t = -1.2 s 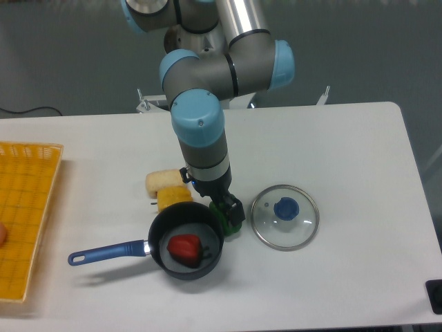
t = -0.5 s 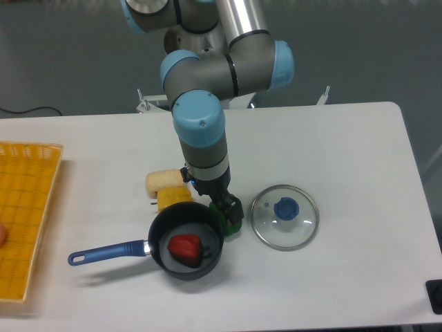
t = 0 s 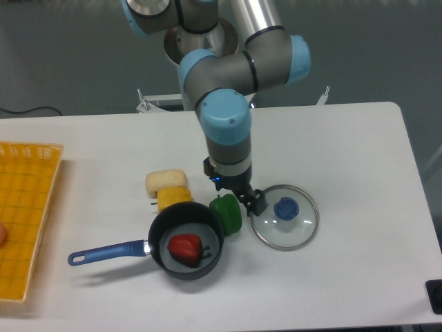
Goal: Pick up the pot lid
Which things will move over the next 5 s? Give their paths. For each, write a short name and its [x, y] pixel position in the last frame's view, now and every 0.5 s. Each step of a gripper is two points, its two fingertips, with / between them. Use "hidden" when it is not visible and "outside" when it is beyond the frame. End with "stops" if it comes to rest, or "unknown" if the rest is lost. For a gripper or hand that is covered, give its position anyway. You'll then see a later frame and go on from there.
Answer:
gripper: [249, 213]/[221, 189] [274, 210]/[246, 185] [291, 208]/[261, 187] [303, 214]/[271, 195] [304, 224]/[276, 199] [301, 224]/[274, 199] [297, 220]/[270, 196] [297, 220]/[270, 197] [297, 219]/[271, 198] [294, 218]/[273, 200] [294, 218]/[277, 204]

